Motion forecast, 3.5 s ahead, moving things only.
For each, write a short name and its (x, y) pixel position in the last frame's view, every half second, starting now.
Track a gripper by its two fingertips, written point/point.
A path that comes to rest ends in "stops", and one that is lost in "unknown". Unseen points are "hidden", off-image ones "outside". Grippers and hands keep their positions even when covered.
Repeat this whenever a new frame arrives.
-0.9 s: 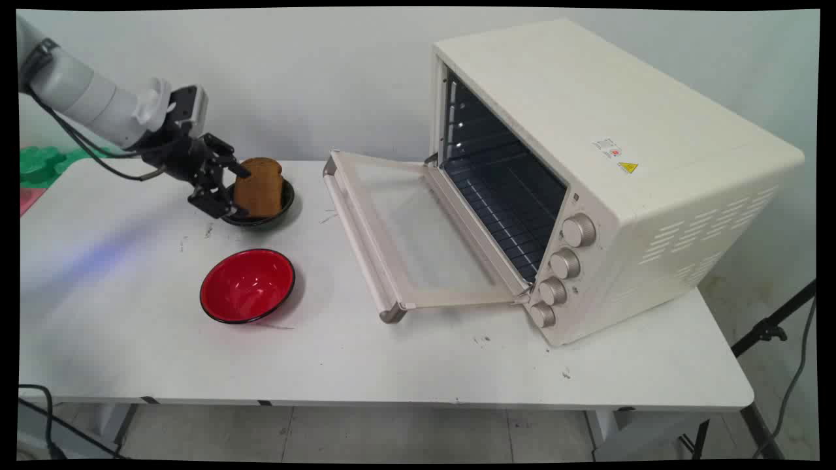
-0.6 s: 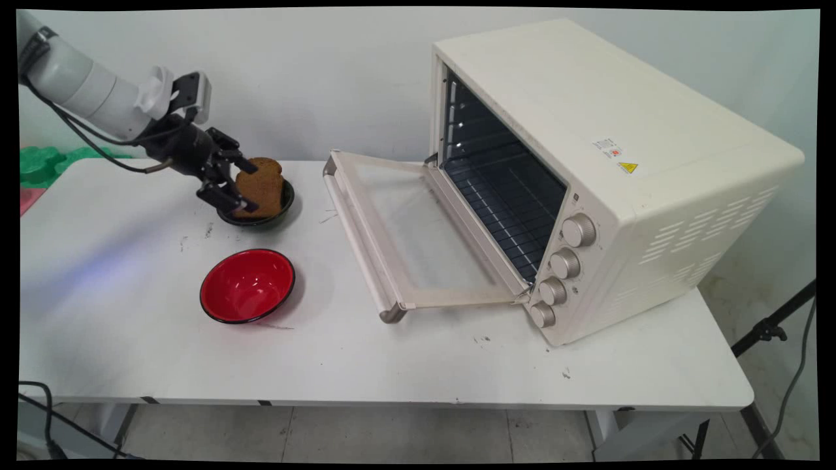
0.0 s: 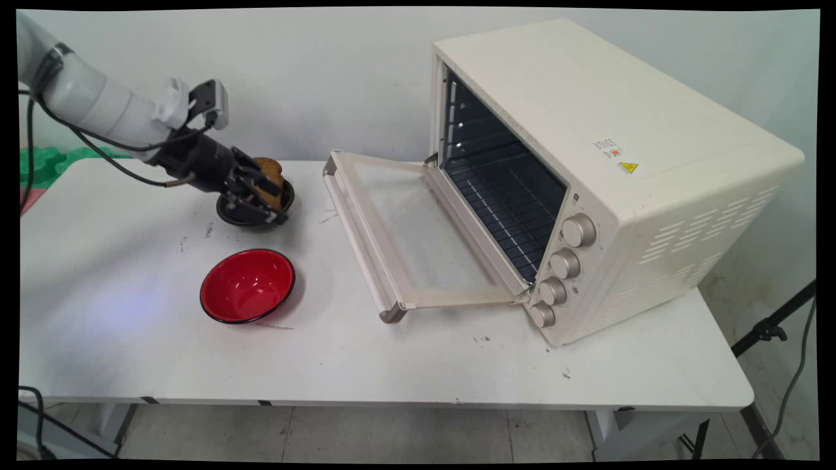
glass oven door: (423, 234) (423, 234) (423, 234) (423, 234) (424, 232) (434, 221) (444, 210) (452, 201)
robot gripper: (282, 219)/(281, 191) (298, 231)/(304, 224) (317, 248)/(324, 242) (334, 254)/(339, 248) (350, 256)/(355, 250) (371, 233)/(376, 228) (392, 211)/(396, 205) (409, 193)/(413, 187)

